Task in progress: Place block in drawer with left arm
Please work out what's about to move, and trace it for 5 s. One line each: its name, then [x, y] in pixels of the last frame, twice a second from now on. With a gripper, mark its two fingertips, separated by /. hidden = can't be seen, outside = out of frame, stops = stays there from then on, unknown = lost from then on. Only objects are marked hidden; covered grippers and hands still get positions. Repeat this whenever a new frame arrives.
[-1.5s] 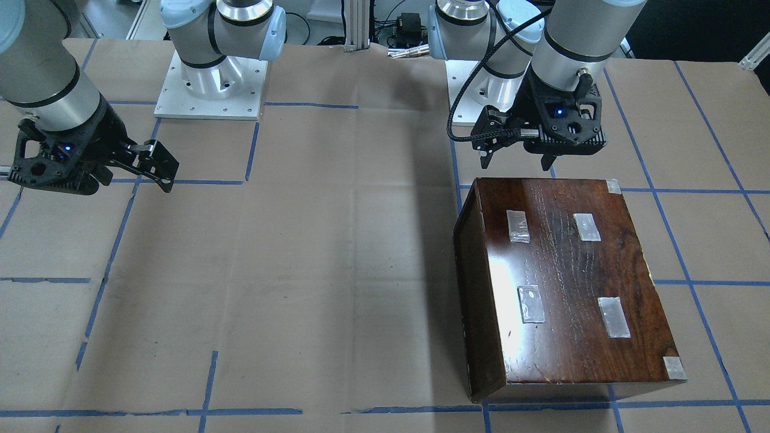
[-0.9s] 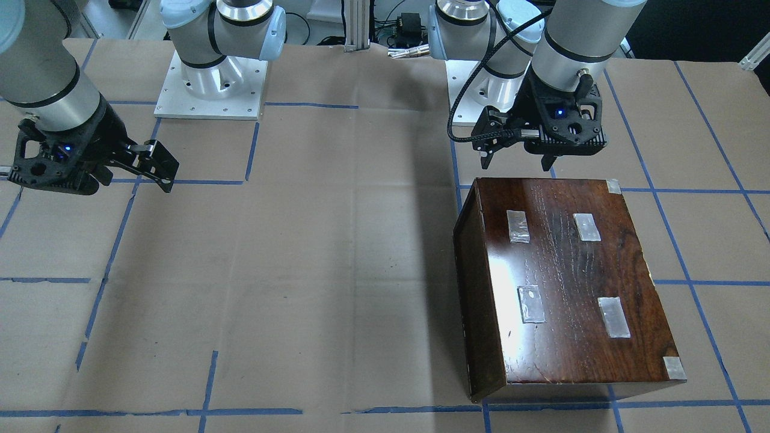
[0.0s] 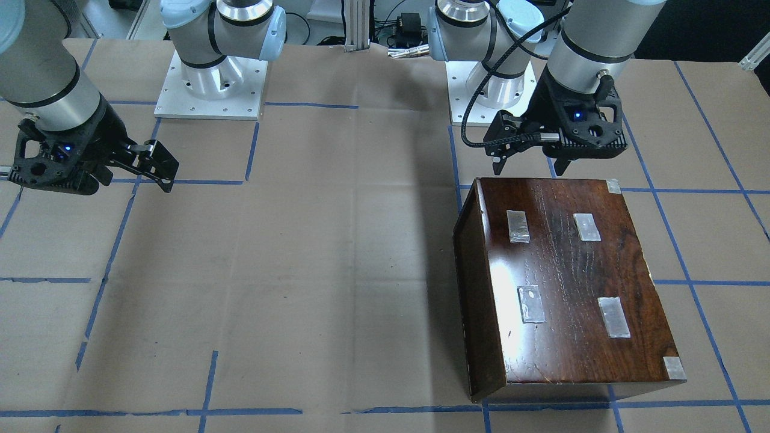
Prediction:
light wooden drawer with dark front: hidden hidden hidden hidden hidden hidden hidden hidden hidden [611, 286] [628, 287]
robot's left gripper: [555, 172]/[499, 171] [618, 182]/[566, 187] [676, 207]/[627, 209] [715, 234]/[673, 229] [710, 239]/[674, 231] [696, 252]/[663, 243] [682, 272]/[650, 263] [673, 286]/[640, 278] [671, 292]/[639, 284] [679, 294]/[646, 286] [697, 290]/[666, 285]

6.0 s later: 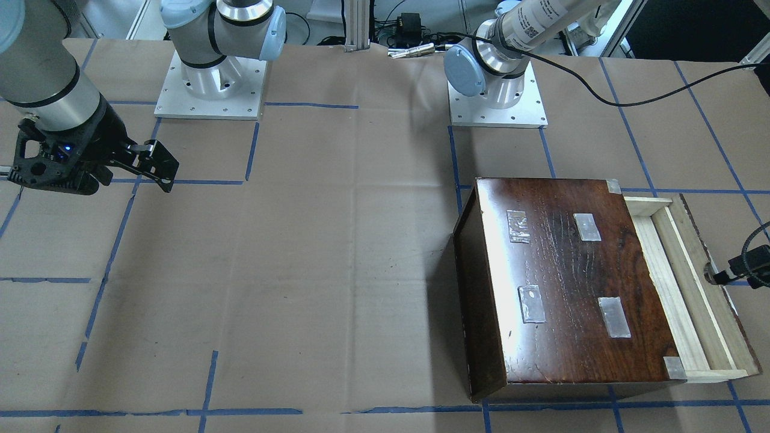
robot's left gripper: [746, 285]/[716, 283] outside/[741, 275] outside outside outside outside outside outside outside outside outside

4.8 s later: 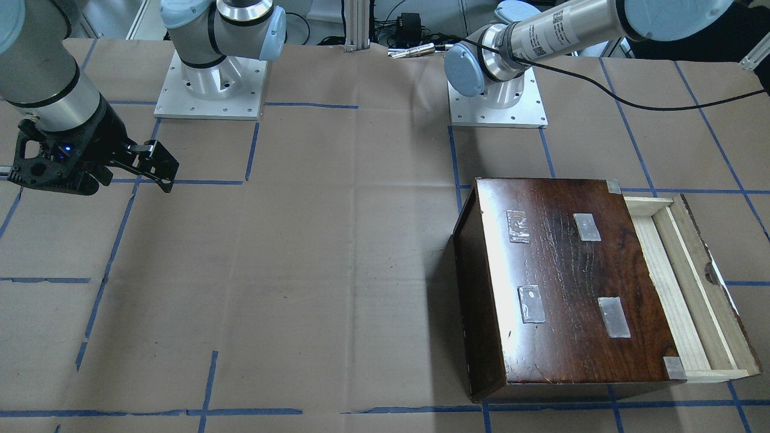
yellow block: hidden [769, 250] [738, 252] [683, 254] [670, 257] [667, 259] stops
robot's left gripper: outside outside/[769, 248] [725, 241]/[701, 242] [683, 246]/[659, 248] [675, 255]/[650, 257] [678, 255]/[653, 257] [699, 248]/[657, 251] [700, 214]/[654, 219] [642, 181]/[594, 189] [575, 171]/[524, 177] [545, 166]/[492, 166]

